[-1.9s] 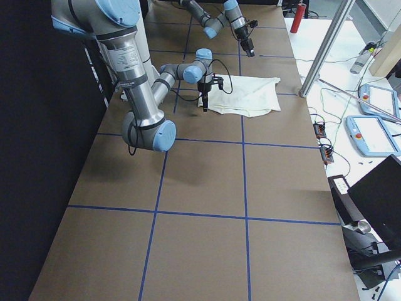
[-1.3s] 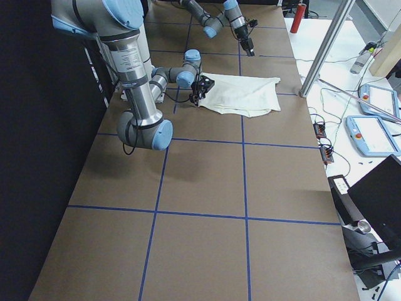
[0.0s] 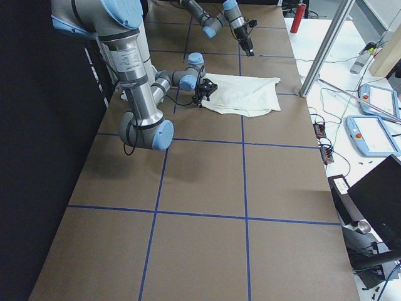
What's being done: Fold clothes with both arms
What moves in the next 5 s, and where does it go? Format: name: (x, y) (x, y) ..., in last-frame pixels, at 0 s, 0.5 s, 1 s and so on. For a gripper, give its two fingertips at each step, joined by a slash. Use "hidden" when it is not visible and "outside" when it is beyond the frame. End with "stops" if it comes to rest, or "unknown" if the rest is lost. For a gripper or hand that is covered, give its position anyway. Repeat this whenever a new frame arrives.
robot's left gripper: (250, 57)/(253, 56) (250, 57)/(253, 56) (250, 57)/(253, 56) (250, 57)/(253, 56) (243, 54)/(246, 53) (214, 61)/(218, 61) (201, 72)/(204, 74) (201, 74)/(204, 76) (202, 75)/(203, 76) (202, 71)/(202, 71) (192, 61)/(192, 61)
robot's right gripper: (208, 101)/(201, 107) (207, 102)/(202, 106) (206, 101)/(202, 105) (205, 102)/(204, 103) (205, 100)/(205, 101) (205, 98)/(204, 99) (205, 99)/(204, 100) (205, 100)/(204, 100) (205, 100)/(204, 100) (204, 97)/(203, 98) (191, 89)/(190, 90)

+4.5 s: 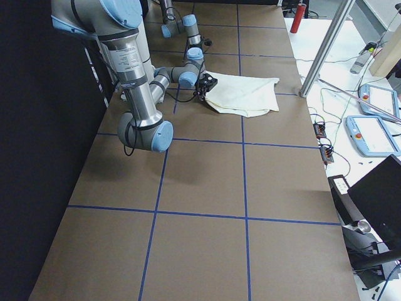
white shirt: (240, 93) (236, 93) (232, 92) (228, 92) (230, 91) (232, 91) stops
robot's left gripper: (202, 72)/(202, 72) (193, 61)/(194, 61) (187, 59)/(187, 59) (213, 55)/(213, 55) (234, 59)/(234, 59) (245, 62)/(246, 62) (251, 67)/(251, 67) (247, 65)/(249, 67) (238, 66)/(238, 66) (231, 71)/(231, 71) (225, 74)/(225, 74)
robot's right gripper: (204, 98)/(204, 99) (192, 90)/(191, 91) (189, 83)/(188, 84) (211, 83)/(210, 84) (225, 87)/(225, 88) (235, 93)/(234, 94) (241, 95)/(240, 96) (244, 96)/(243, 97) stops

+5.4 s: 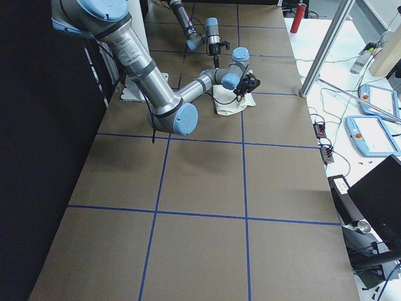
robot's left gripper: (218, 75)/(218, 75) (209, 79)/(209, 79) (203, 76)/(203, 76) (210, 76)/(210, 76) (219, 80)/(219, 80) (230, 83)/(230, 83) (245, 83)/(245, 83) (259, 74)/(259, 74) (259, 59)/(259, 59) (256, 54)/(256, 54) (255, 54)/(255, 54)
robot's right gripper: (244, 95)/(243, 96) (244, 97)/(243, 97) (248, 96)/(246, 98) (256, 85)/(247, 94) (250, 84)/(240, 94) (247, 87)/(237, 96) (246, 89)/(236, 98) (243, 87)/(233, 97) (226, 89)/(223, 93) (224, 91)/(224, 91) (237, 91)/(237, 91)

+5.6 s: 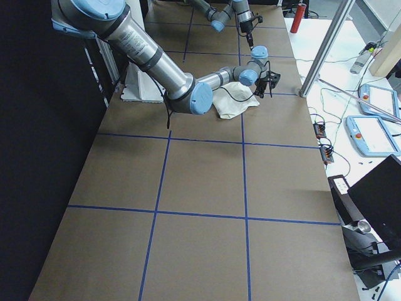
robot's left gripper: (253, 53)/(253, 53) (249, 45)/(249, 45) (252, 17)/(252, 17) outside outside outside outside outside outside outside outside/(219, 1)
robot's right gripper: (261, 98)/(261, 98) (275, 114)/(275, 114) (274, 149)/(274, 149) (246, 169)/(246, 170) (226, 168)/(225, 184) (220, 169)/(220, 189) (218, 173)/(217, 193) (220, 176)/(218, 196) stops

